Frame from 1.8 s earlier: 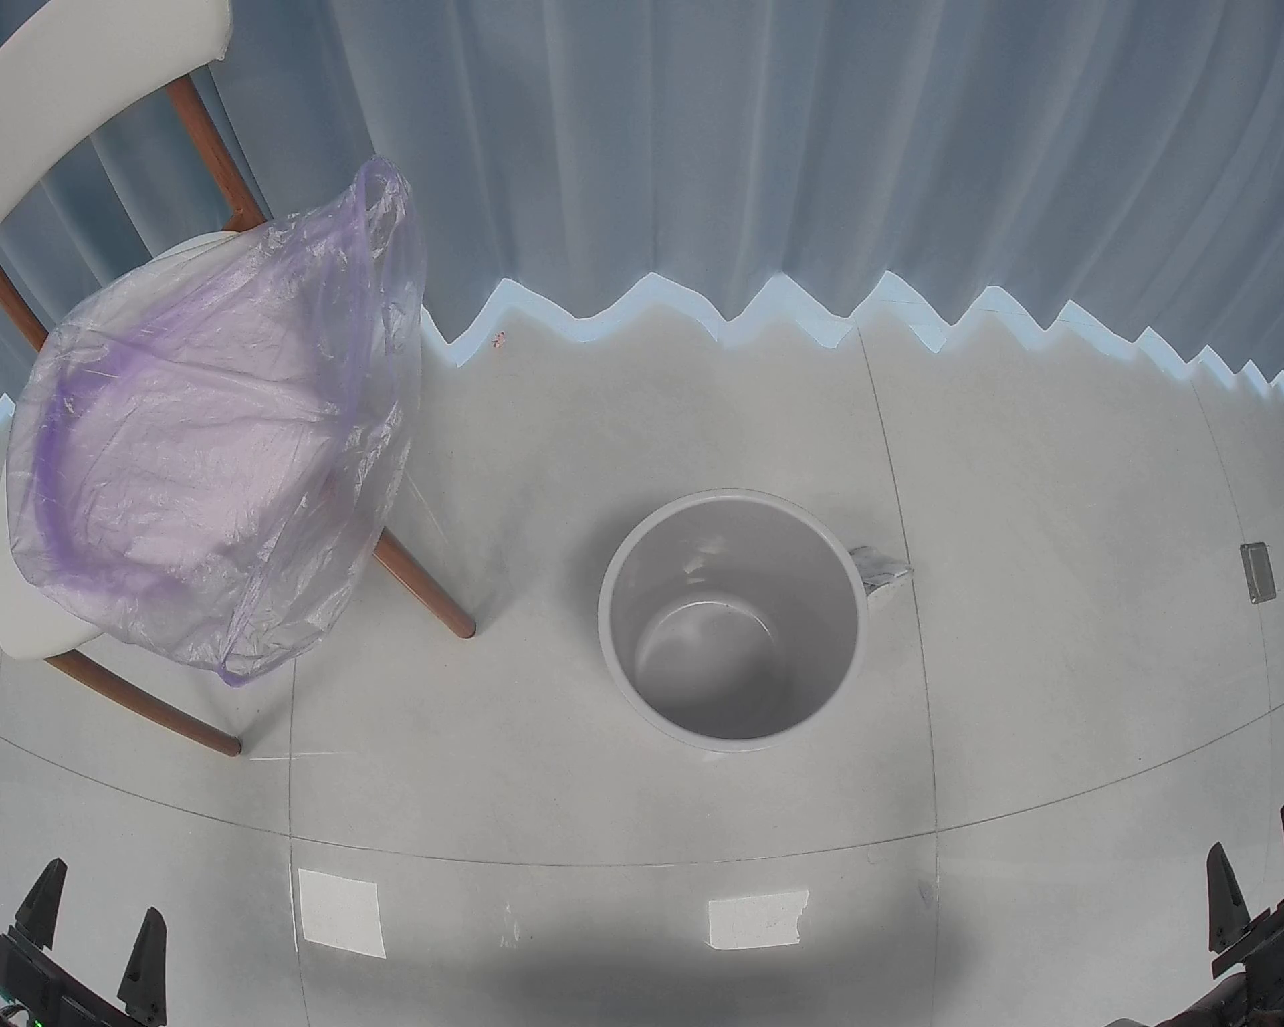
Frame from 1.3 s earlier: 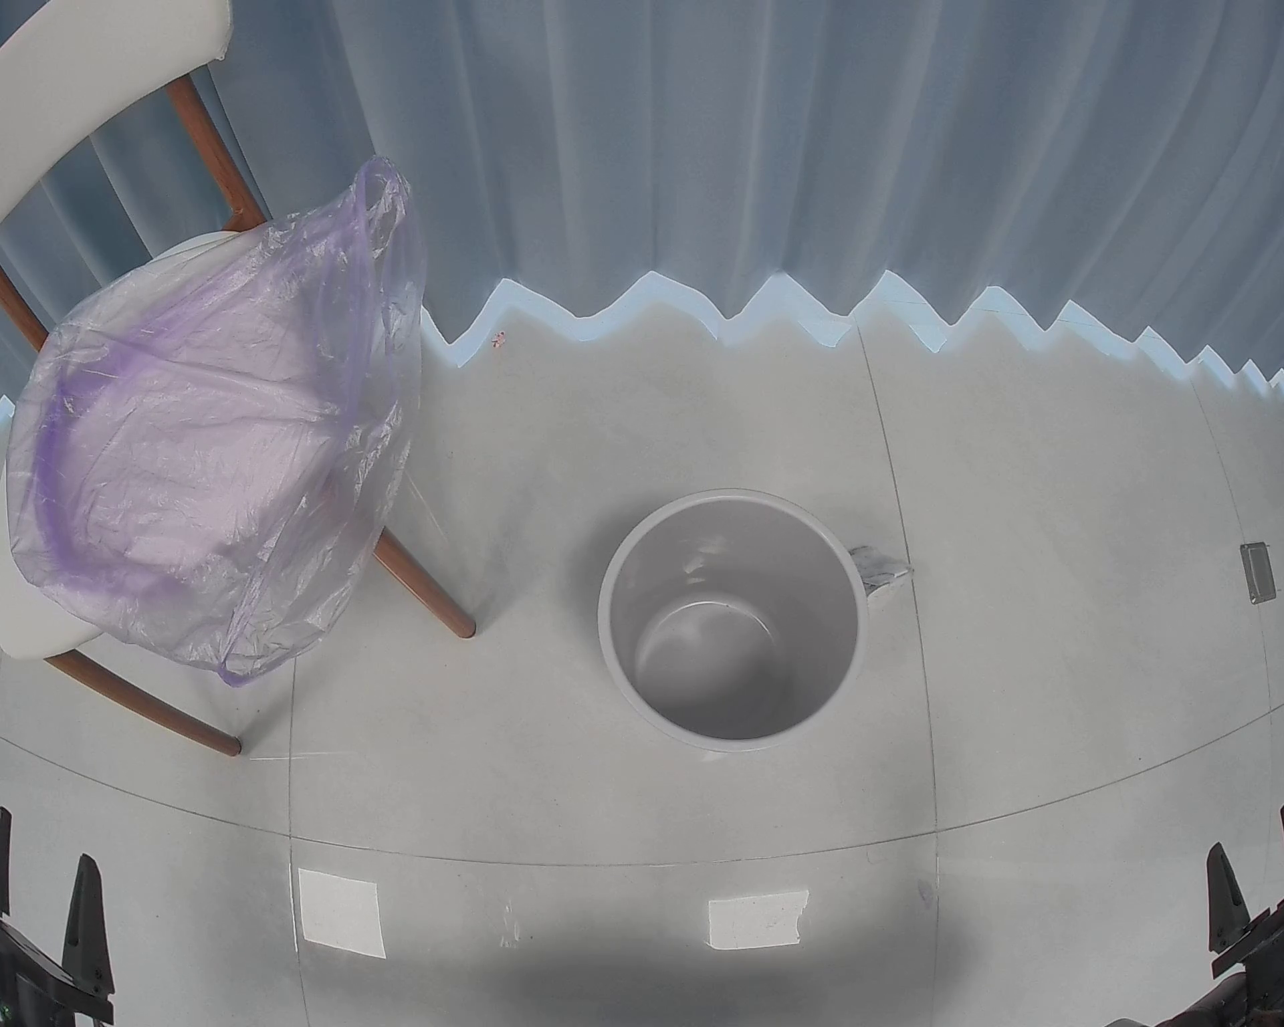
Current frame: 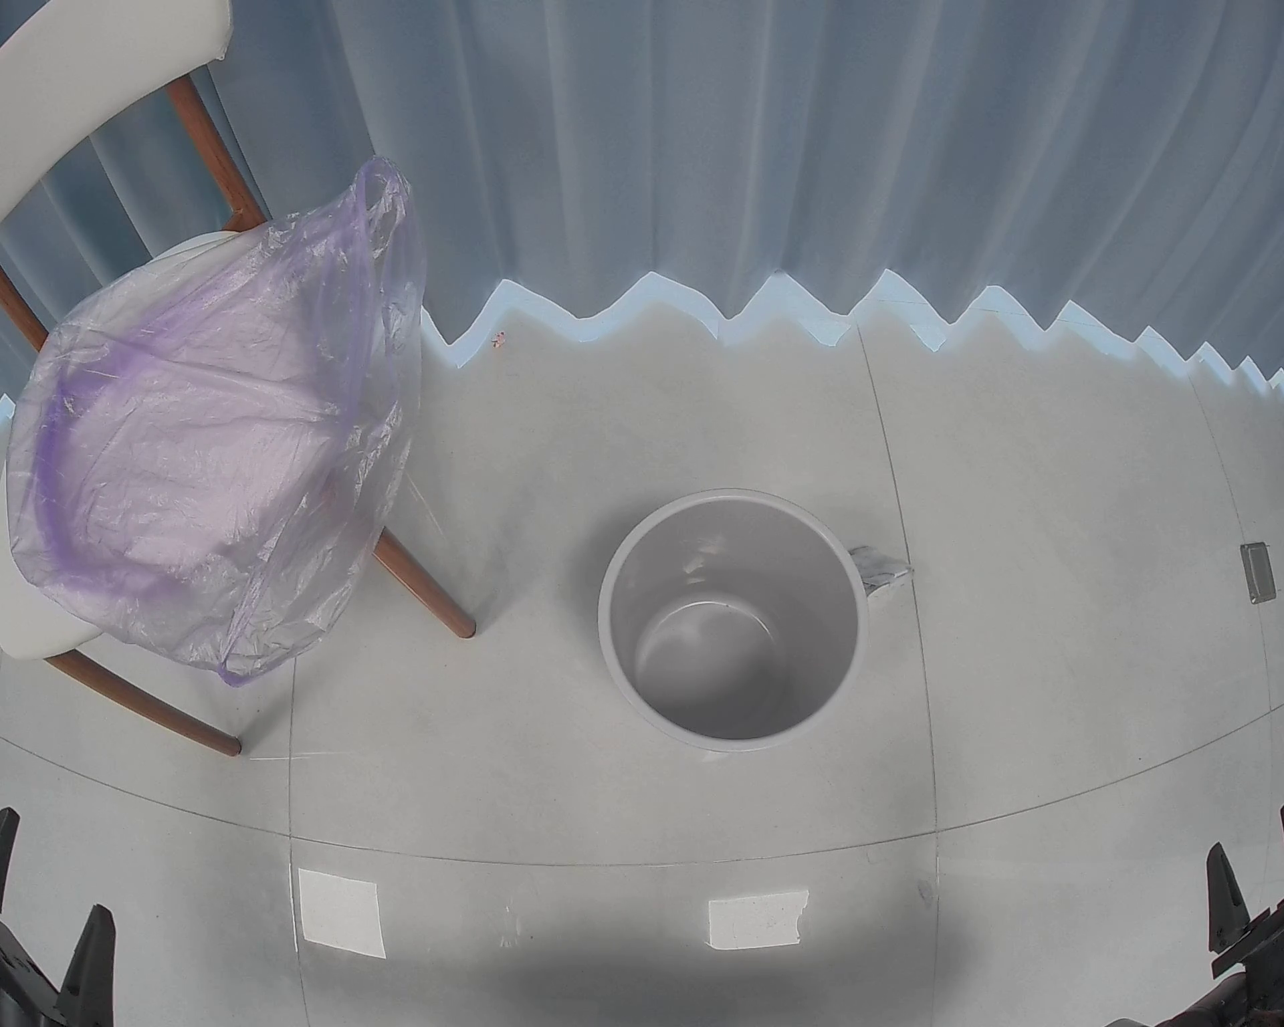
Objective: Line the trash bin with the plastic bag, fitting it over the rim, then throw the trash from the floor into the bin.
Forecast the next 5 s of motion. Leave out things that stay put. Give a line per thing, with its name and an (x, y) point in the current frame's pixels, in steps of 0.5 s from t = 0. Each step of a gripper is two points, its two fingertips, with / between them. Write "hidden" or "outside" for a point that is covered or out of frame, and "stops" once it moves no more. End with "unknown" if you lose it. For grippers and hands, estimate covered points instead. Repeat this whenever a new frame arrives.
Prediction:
robot's left gripper: (13, 813)/(101, 911) (0, 763)/(85, 862) (9, 708)/(91, 805) (20, 625)/(90, 720) (63, 606)/(131, 703) (131, 581)/(202, 695) (193, 557)/(270, 671) (261, 525)/(348, 627) (338, 494)/(442, 586) (326, 493)/(453, 553) (329, 491)/(460, 537)

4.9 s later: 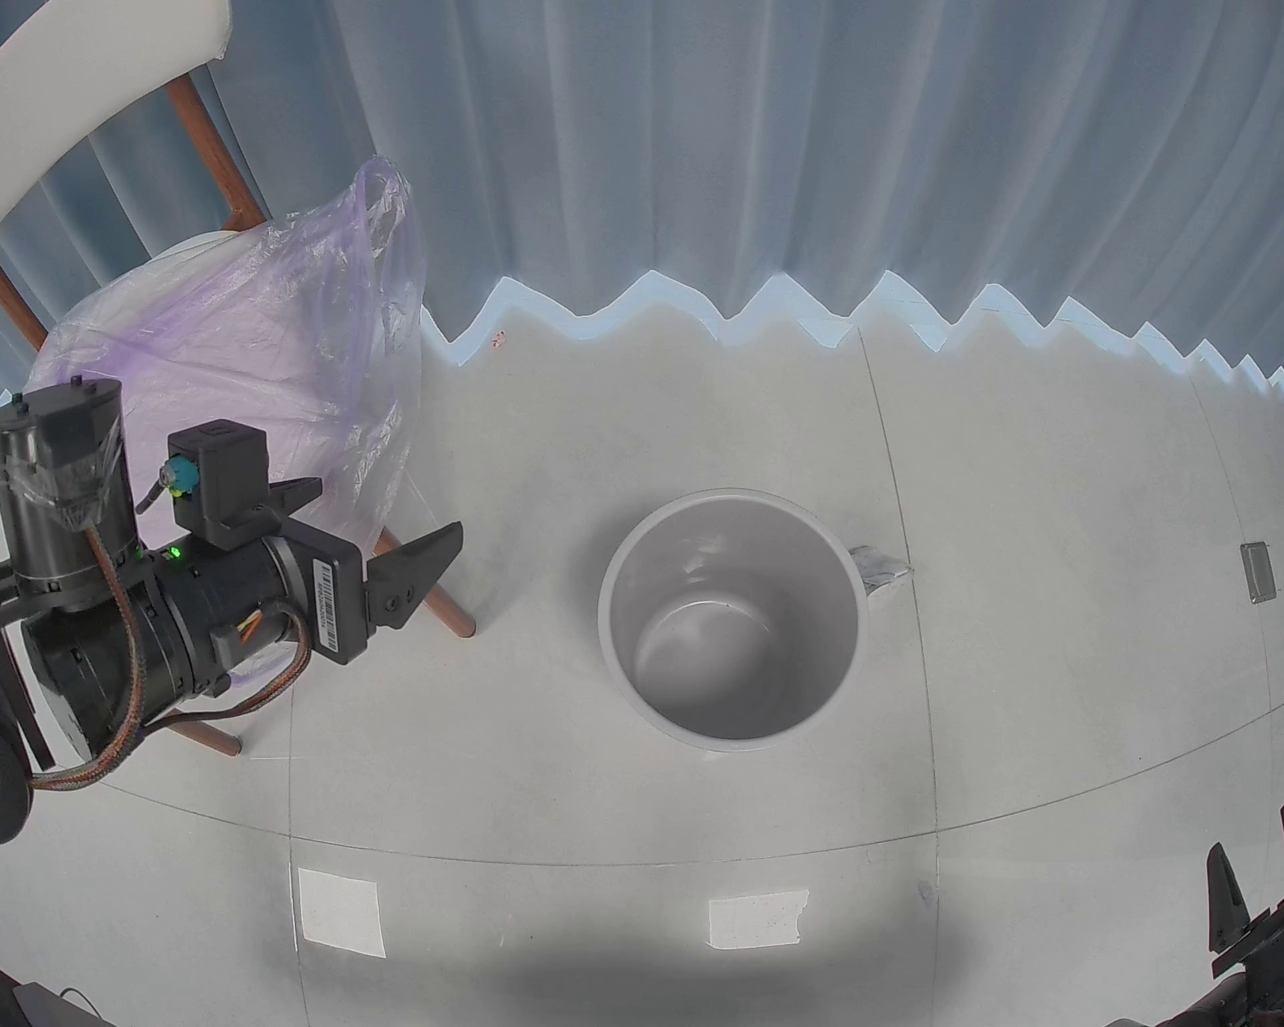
robot's left gripper: (322, 486)/(454, 532) (311, 470)/(446, 505) (323, 410)/(457, 445) (330, 374)/(461, 410) (331, 390)/(457, 421) (321, 392)/(445, 420) (354, 411)/(360, 412) (349, 383)/(355, 384) (308, 394)/(313, 395) (264, 373)/(267, 372) (262, 327)/(263, 324)

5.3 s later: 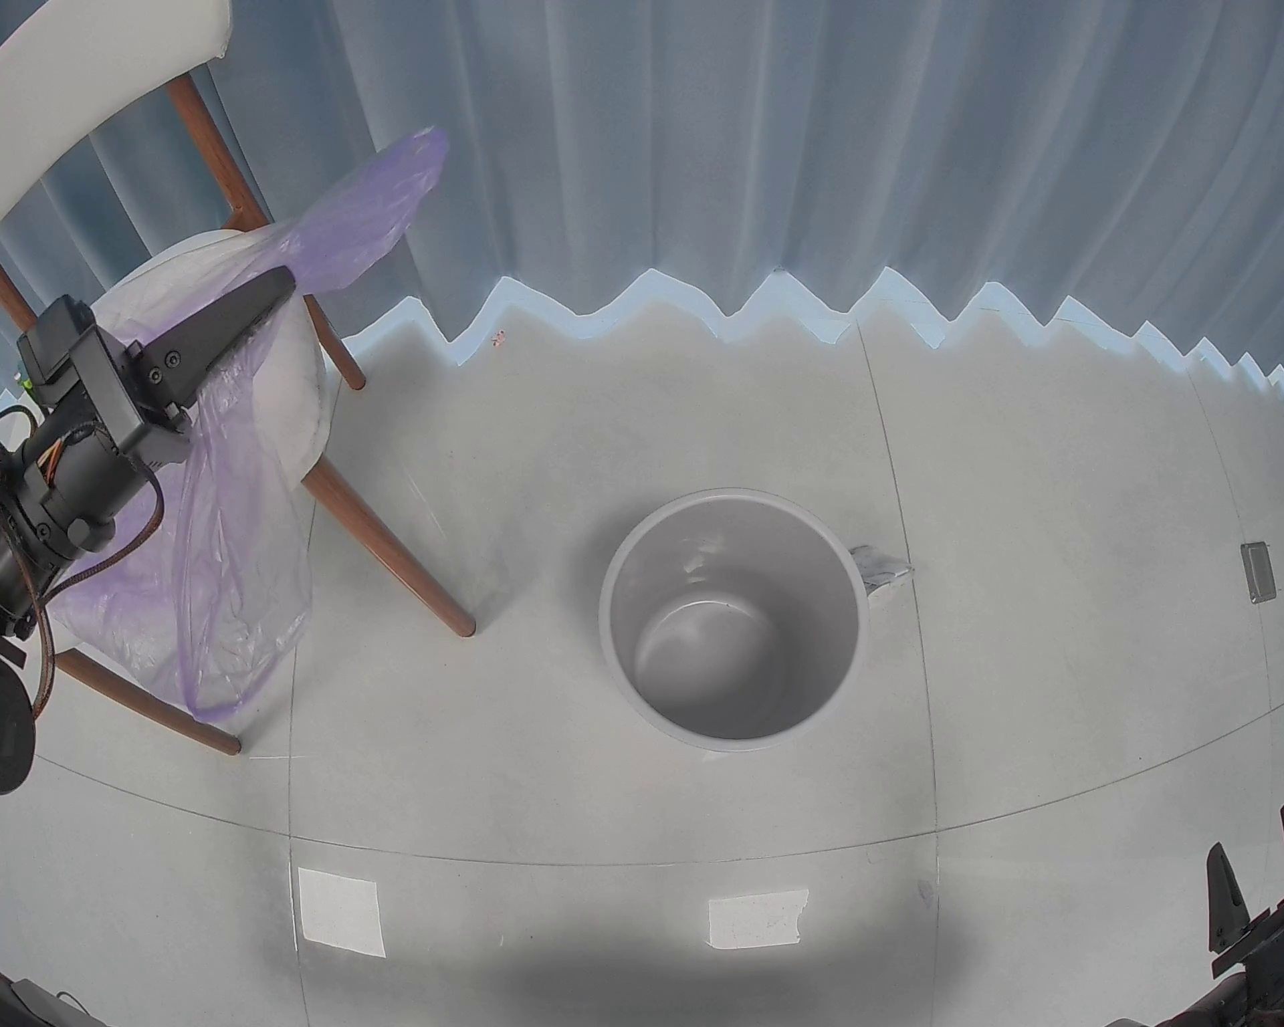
purple plastic bag: (213, 445) (325, 435) (437, 425) (492, 487) (552, 501) (620, 526) (670, 564) (695, 593) (708, 630) (695, 614) (676, 584)
robot's left gripper: (284, 278)/(284, 275) (363, 200)/(358, 195) (461, 171)/(454, 163) (479, 261)/(472, 258) (565, 342)/(562, 344) (625, 349)/(625, 350) (639, 387)/(640, 389) (670, 402)/(671, 404) (668, 454)/(671, 455) (664, 388)/(666, 389) (660, 355)/(663, 354)

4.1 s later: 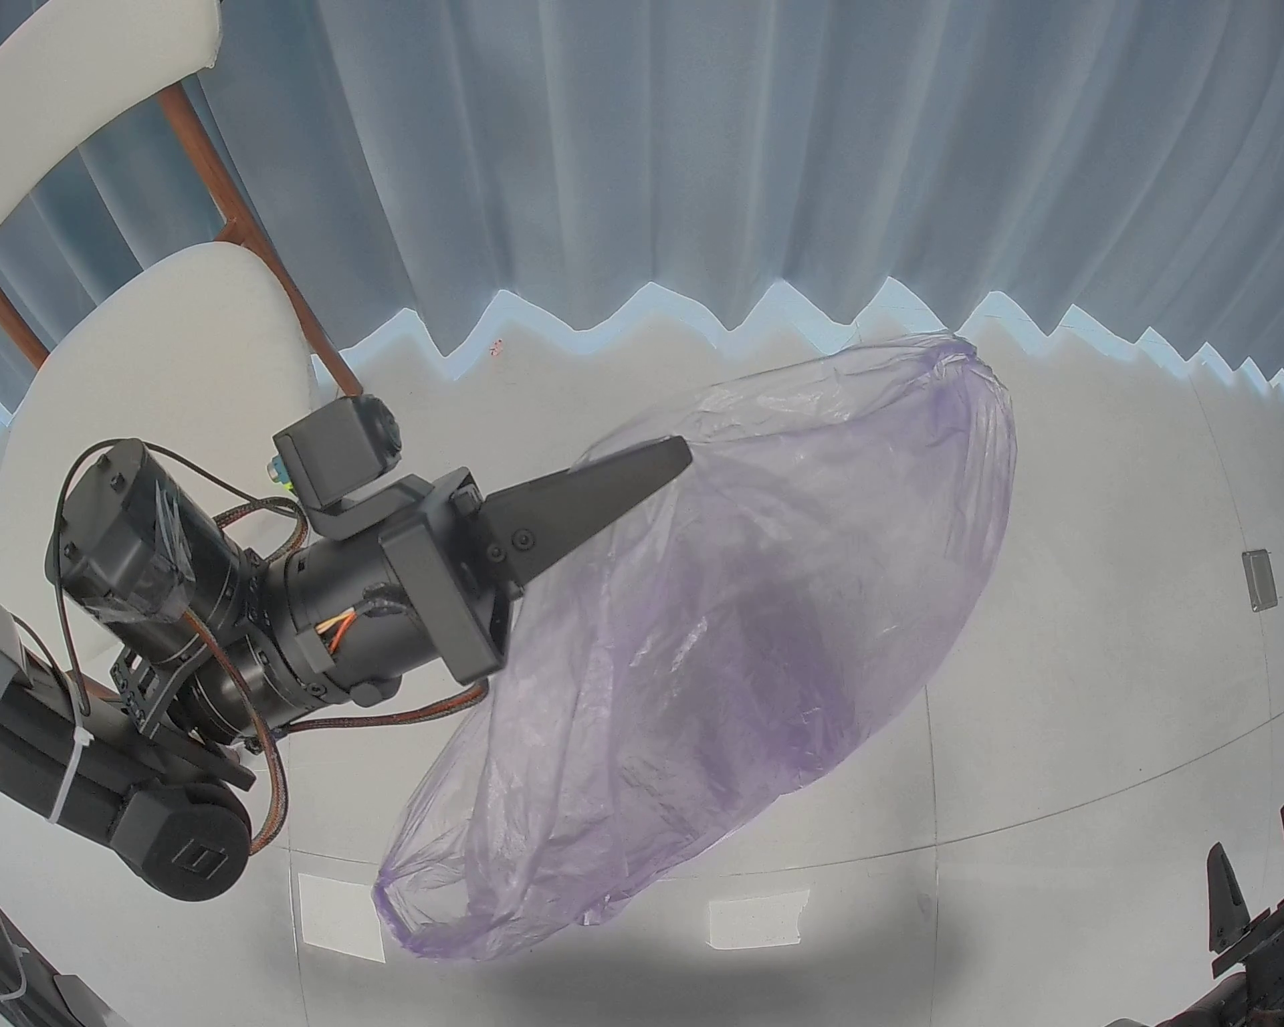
purple plastic bag: (710, 638) (691, 608) (672, 578) (668, 600) (666, 626) (656, 618) (632, 635) (622, 653) (613, 659) stops
robot's left gripper: (673, 448)/(675, 449) (650, 347)/(653, 347) (671, 380)/(674, 380) (698, 496)/(702, 497) (710, 492)/(714, 493) (702, 464)/(706, 465) (698, 499)/(702, 501) (704, 550)/(708, 552) (706, 569)/(710, 571) stops

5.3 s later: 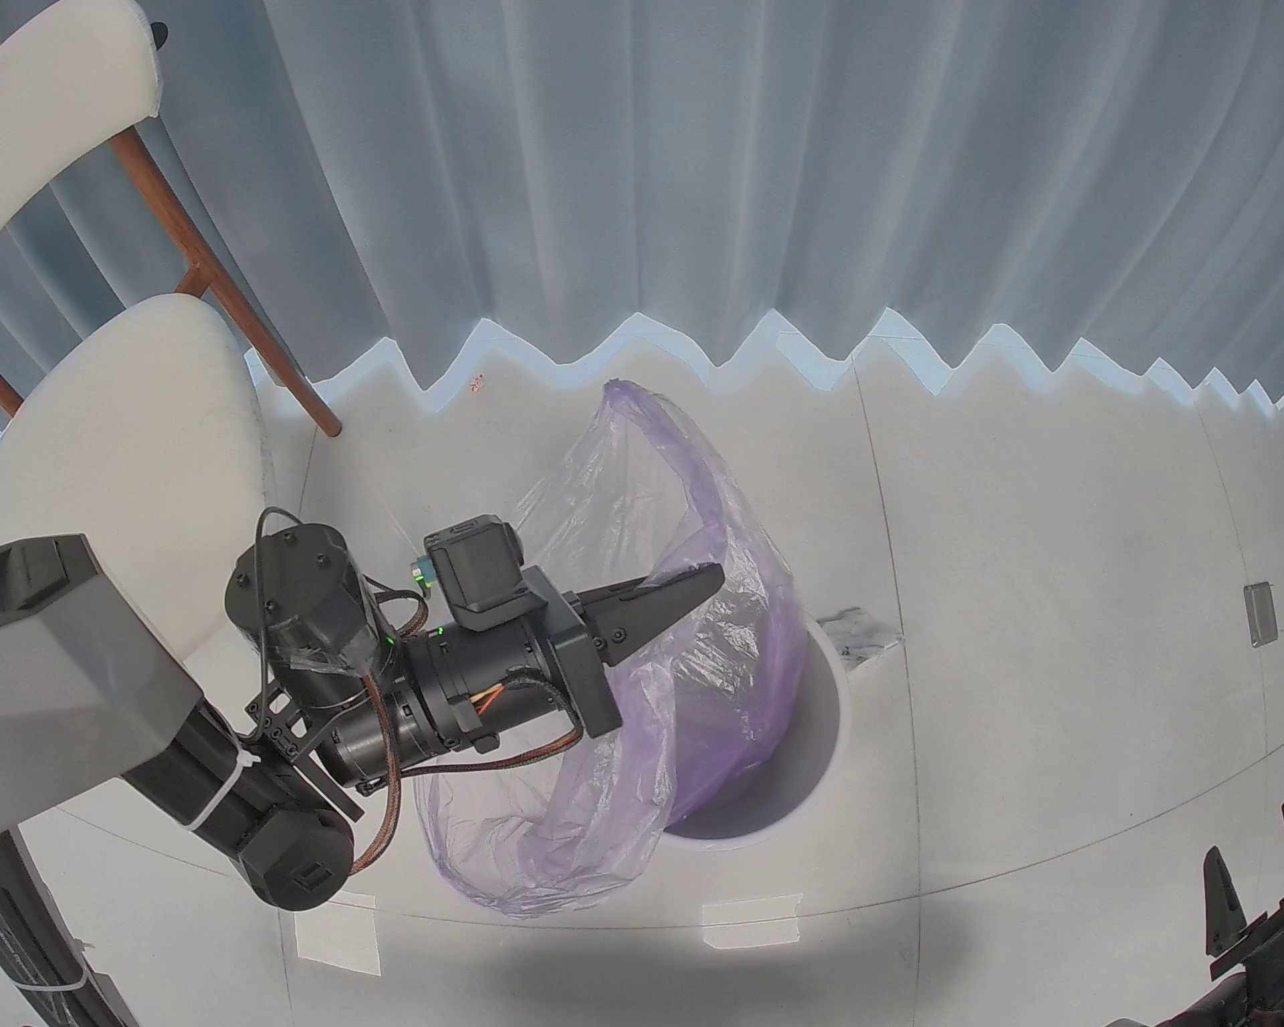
robot's right gripper: (1215, 852)/outside (1219, 848)/outside (1279, 794)/outside (1249, 825)/outside (1264, 762)/outside (1184, 806)/(1221, 774) (1121, 846)/(1163, 817) (1079, 905)/(1122, 873) (1050, 943)/(1096, 909) (1025, 954)/(1072, 926) (1001, 903)/(1050, 882)

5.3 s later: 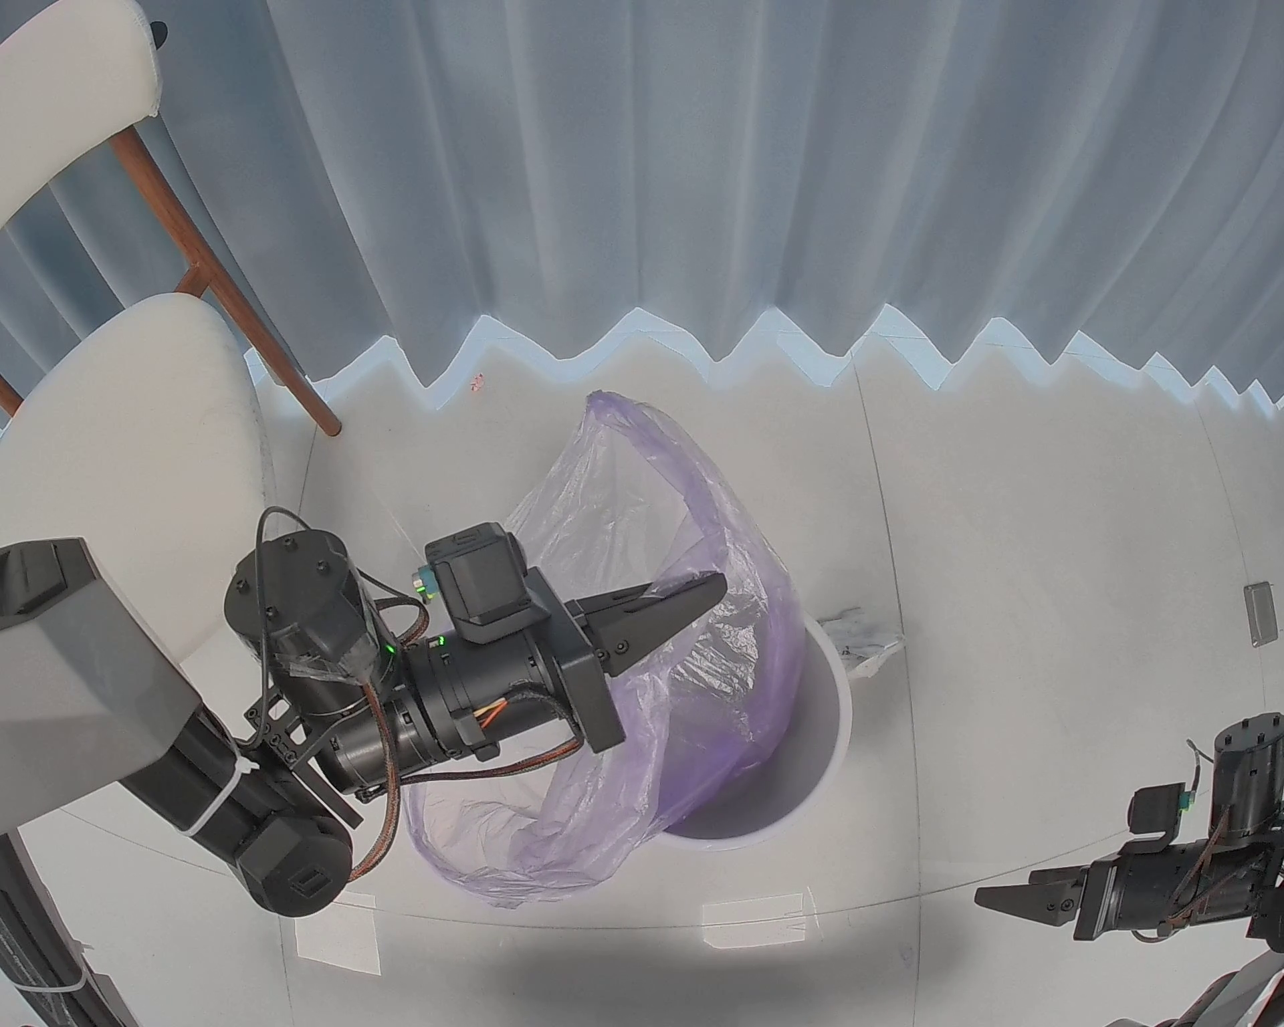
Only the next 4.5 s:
robot's right gripper: (983, 898)/(1035, 881) (958, 874)/(1013, 862) (942, 868)/(998, 859) (928, 852)/(985, 844) (925, 833)/(983, 826) (921, 806)/(977, 798) (916, 787)/(974, 775) (917, 787)/(979, 762) (916, 756)/(980, 722) (919, 708)/(983, 674)

